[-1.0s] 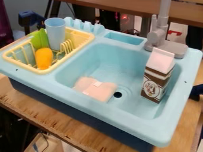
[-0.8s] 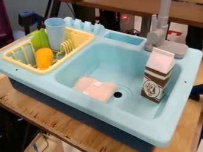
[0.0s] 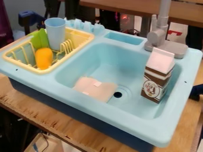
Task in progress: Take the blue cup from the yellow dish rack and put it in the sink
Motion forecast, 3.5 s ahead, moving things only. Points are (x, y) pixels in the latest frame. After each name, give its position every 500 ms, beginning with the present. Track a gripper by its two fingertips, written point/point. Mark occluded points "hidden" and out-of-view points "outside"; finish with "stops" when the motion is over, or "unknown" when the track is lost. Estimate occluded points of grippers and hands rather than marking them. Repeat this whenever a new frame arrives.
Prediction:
light blue cup: (56, 34) (56, 34) (56, 34) (55, 23) (56, 6) (70, 14) (89, 38) (103, 57)
black robot gripper: (53, 15)/(72, 19) (52, 22)/(70, 28) (58, 30)/(71, 37) (59, 21)/(65, 25) (56, 9)/(61, 12) outside outside (106, 55)/(111, 59)

